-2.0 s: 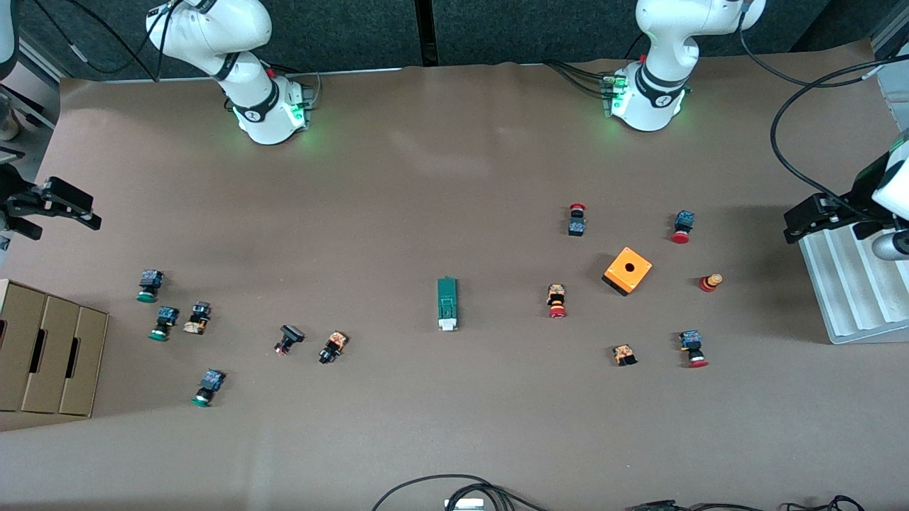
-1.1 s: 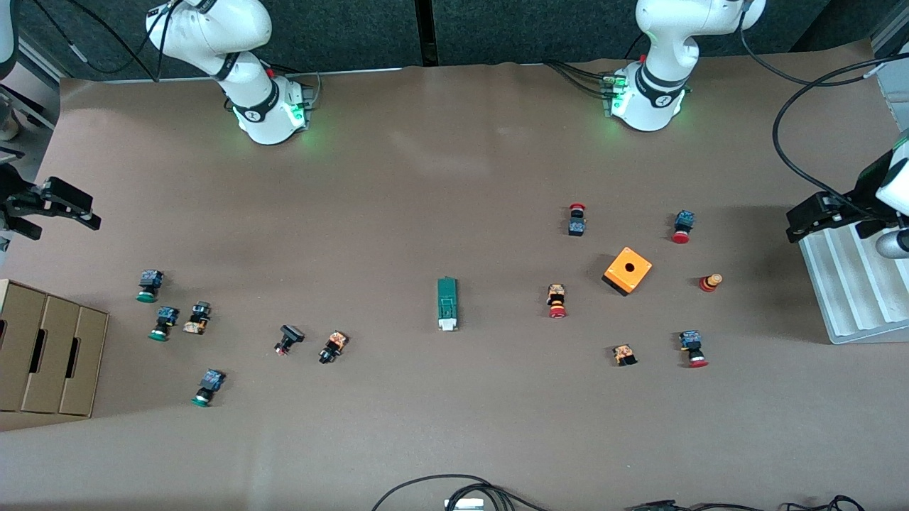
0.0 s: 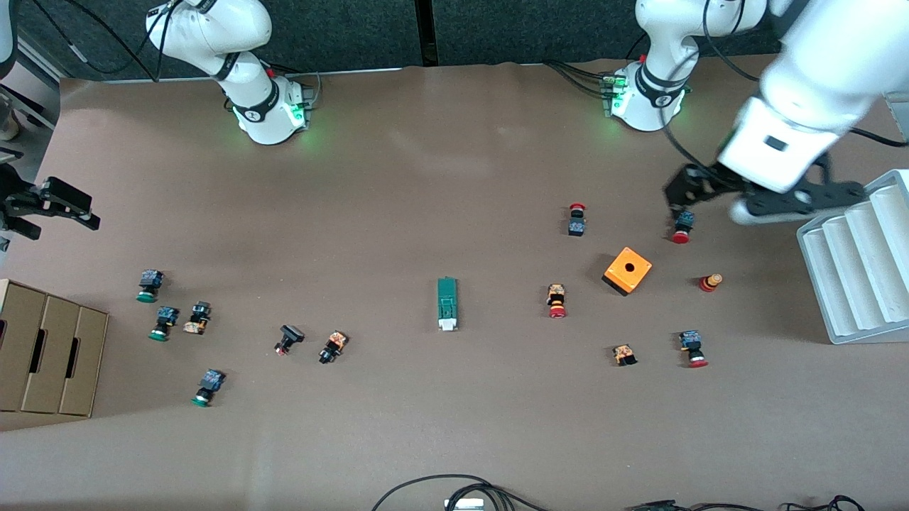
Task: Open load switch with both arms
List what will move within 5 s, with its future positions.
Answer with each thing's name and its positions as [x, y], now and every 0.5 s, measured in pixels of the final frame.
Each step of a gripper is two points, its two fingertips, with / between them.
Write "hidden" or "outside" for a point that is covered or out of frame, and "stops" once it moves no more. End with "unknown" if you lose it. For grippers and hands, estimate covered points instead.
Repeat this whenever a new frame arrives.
robot's left gripper: [669, 218]/[729, 211] [564, 176]/[627, 170] [483, 152]/[540, 140] [432, 140]/[481, 125] [410, 140]/[454, 128] [409, 180]/[449, 172] [411, 209]/[448, 205] [425, 246]/[461, 243] [429, 262]/[465, 260] [428, 269]/[464, 267] [436, 282]/[472, 279]
robot's right gripper: [40, 235]/[95, 226] [40, 235]/[95, 226] [39, 235]/[94, 226] [39, 235]/[94, 226] [40, 235]/[95, 226] [40, 235]/[95, 226] [49, 240]/[103, 231] [62, 248]/[115, 239] [93, 265]/[144, 254] [145, 286]/[193, 278] [188, 298]/[232, 301]

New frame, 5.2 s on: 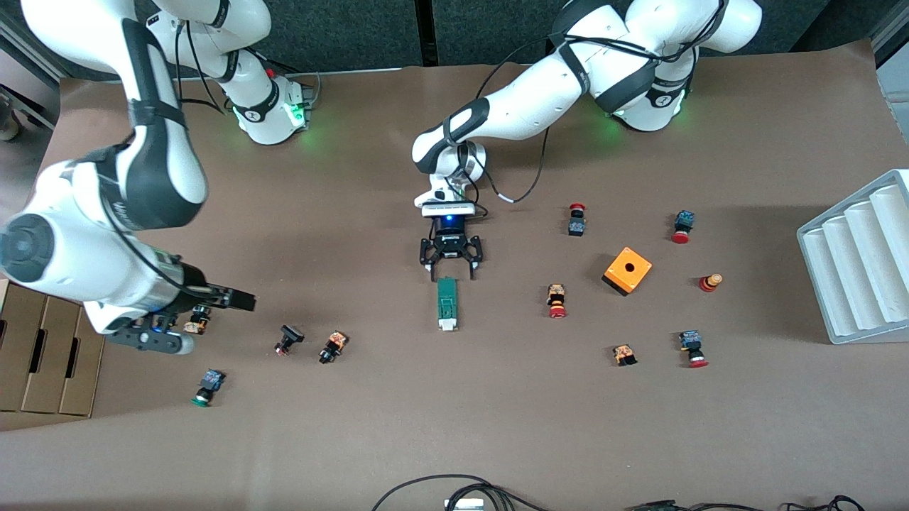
robot's right gripper: [211, 299]/[253, 307] [266, 303]/[302, 322] [333, 310]/[361, 339] [387, 313]/[406, 348] [414, 313]/[427, 349] [433, 306]/[444, 342] [441, 302]/[449, 338] [444, 305]/[450, 339] [447, 308]/[451, 336] stops

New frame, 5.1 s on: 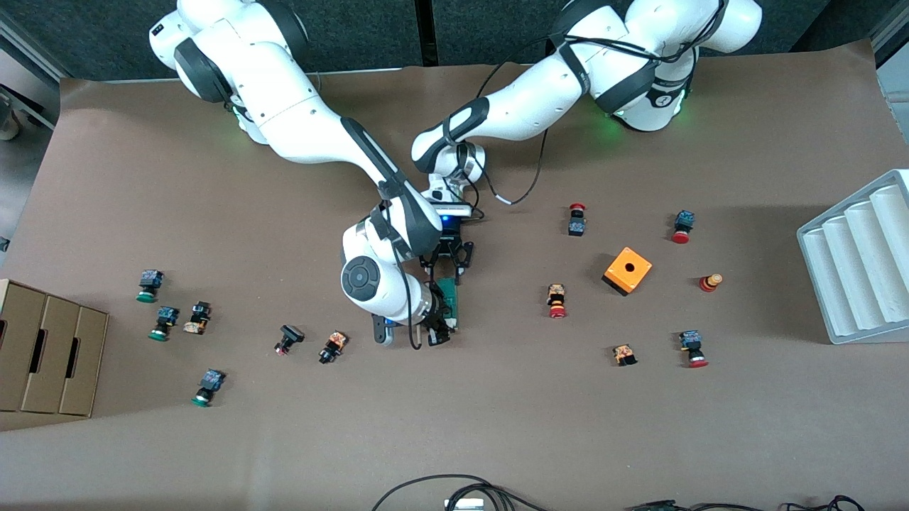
robot's right gripper: [448, 312]/[451, 331] [449, 312]/[451, 331] [449, 312]/[451, 331] [449, 312]/[451, 331] [449, 311]/[452, 330] [449, 308]/[452, 327] [449, 306]/[452, 324] [449, 304]/[452, 323] [449, 304]/[452, 323] [449, 300]/[451, 319] [450, 290]/[453, 308]

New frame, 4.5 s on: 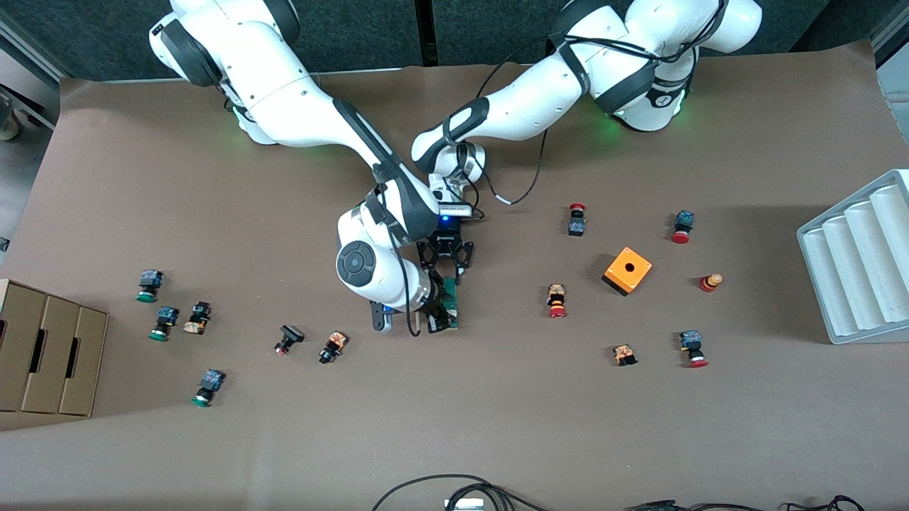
robot's right gripper: [449, 300]/[451, 318] [450, 290]/[453, 308] [450, 288]/[453, 307] [450, 286]/[453, 305] [449, 283]/[452, 301] [448, 281]/[452, 300] [448, 278]/[452, 296] [446, 275]/[451, 292] [446, 275]/[450, 292] [446, 275]/[450, 292] [434, 276]/[442, 307]

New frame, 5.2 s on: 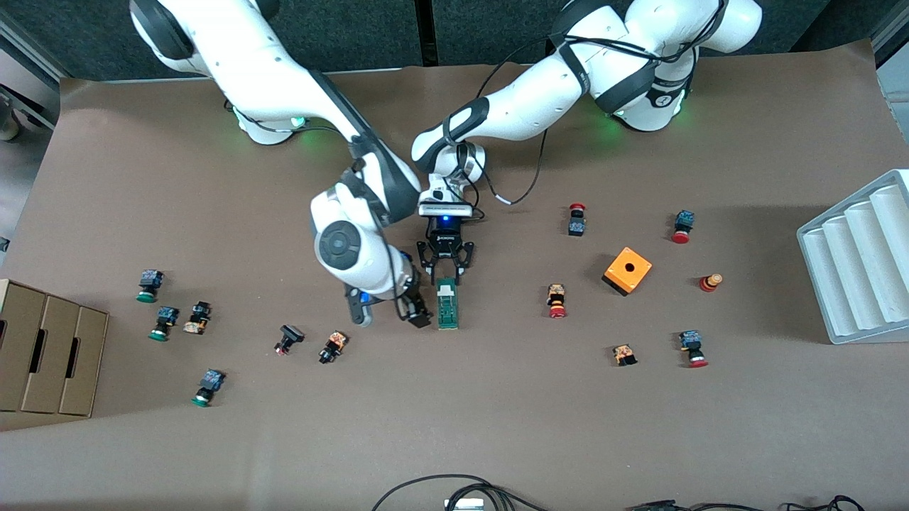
robot's left gripper: [434, 284]/[456, 285] [434, 284]/[456, 284] [428, 280]/[463, 281] [427, 280]/[463, 281] [429, 281]/[464, 281] [430, 282]/[466, 281] [424, 278]/[459, 276] [421, 269]/[456, 266] [422, 265]/[457, 259] [414, 247]/[451, 238] [407, 225]/[445, 214]
robot's right gripper: [417, 279]/[428, 316] [340, 277]/[363, 311] [214, 253]/[250, 274] [88, 235]/[133, 239] [65, 233]/[115, 235] [62, 235]/[113, 238] [69, 243]/[121, 245] stops

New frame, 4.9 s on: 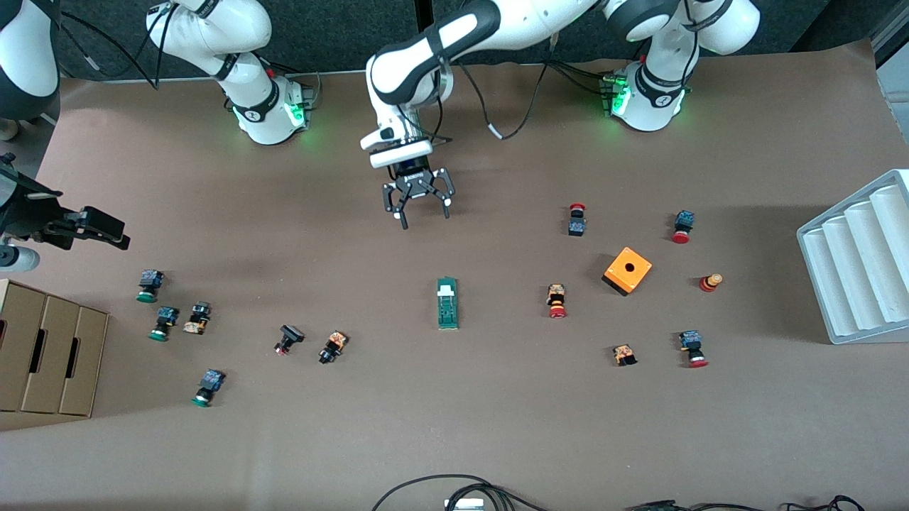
robot's left gripper: [408, 231]/[446, 221] [396, 193]/[438, 184] [406, 181]/[454, 173] [444, 185]/[499, 181] [510, 195]/[574, 197] [607, 231]/[676, 233] [689, 254]/[757, 249] [776, 267]/[842, 257] [858, 264]/outside [825, 261]/[890, 257] [817, 248]/[881, 245]

